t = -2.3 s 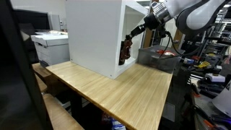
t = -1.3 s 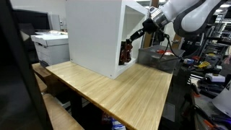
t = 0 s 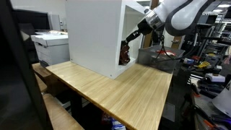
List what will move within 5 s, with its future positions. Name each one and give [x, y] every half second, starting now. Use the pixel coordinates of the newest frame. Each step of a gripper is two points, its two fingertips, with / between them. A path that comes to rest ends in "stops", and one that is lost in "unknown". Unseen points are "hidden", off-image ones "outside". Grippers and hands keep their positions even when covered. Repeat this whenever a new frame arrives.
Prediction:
reddish-brown bottle with black cap: [125, 53] [125, 54] [126, 55] [126, 56] [131, 58] [150, 72] [152, 73] stops
gripper: [125, 43]/[123, 44] [125, 44]/[123, 45] [126, 45]/[124, 46] [126, 46]/[124, 47] [127, 45]/[124, 47] [129, 44]/[124, 46] [135, 53]/[131, 56] [134, 61]/[133, 62] [128, 63]/[128, 64] [123, 60]/[122, 60] [121, 63]/[121, 63]

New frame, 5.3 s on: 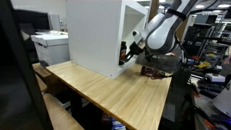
gripper: [122, 63]/[122, 64] [122, 63]/[122, 63] [123, 63]/[123, 63] [122, 62]/[122, 63] [122, 62]/[122, 63] [121, 62]/[121, 63] [122, 63]/[121, 63] [123, 62]/[123, 62] [124, 63]/[124, 63] [130, 63]/[130, 63] [141, 59]/[141, 59]

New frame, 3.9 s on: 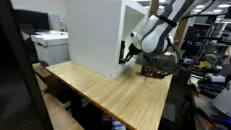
gripper: [124, 63]/[124, 63] [129, 63]/[129, 63] [140, 59]/[140, 60] [148, 56]/[148, 57] [160, 53]/[160, 53] [169, 52]/[169, 53] [172, 52]/[176, 53] [170, 56]/[175, 59] [168, 62]/[168, 65] [166, 65]/[167, 69] [167, 67]/[168, 70]

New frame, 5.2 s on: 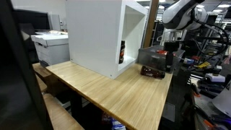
reddish-brown bottle with black cap: [152, 73] [152, 73] [152, 73] [152, 73] [152, 73] [152, 73] [153, 73] [158, 71] [164, 70] stops
gripper: [167, 68]/[168, 71] [166, 72]/[167, 75] [166, 74]/[167, 78] [164, 73]/[165, 78] [163, 75]/[164, 79] [162, 77]/[162, 79] [162, 76]/[163, 79] [167, 68]/[170, 71] [173, 64]/[177, 66] [175, 61]/[179, 64] [172, 59]/[177, 62]

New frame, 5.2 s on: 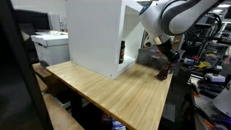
gripper: [171, 59]/[176, 62] [169, 59]/[175, 63] [165, 58]/[173, 63] [162, 57]/[168, 60] [161, 53]/[165, 53] [172, 51]/[175, 48] [177, 52]/[182, 45] [175, 52]/[180, 48] [173, 55]/[177, 52] [174, 57]/[178, 54] [176, 56]/[181, 50]

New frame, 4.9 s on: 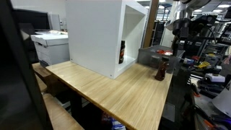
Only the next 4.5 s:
reddish-brown bottle with black cap: [162, 69] [162, 69] [162, 69] [162, 69] [162, 69] [162, 69] [162, 70] [161, 71] [159, 70] [154, 70]
gripper: [175, 56]/[180, 51] [177, 62]/[183, 55] [176, 62]/[182, 56] [169, 61]/[174, 58] [168, 61]/[173, 58] [164, 62]/[168, 60] [162, 64]/[164, 63] [161, 65]/[163, 64] [159, 64]/[160, 64] [155, 63]/[156, 62]

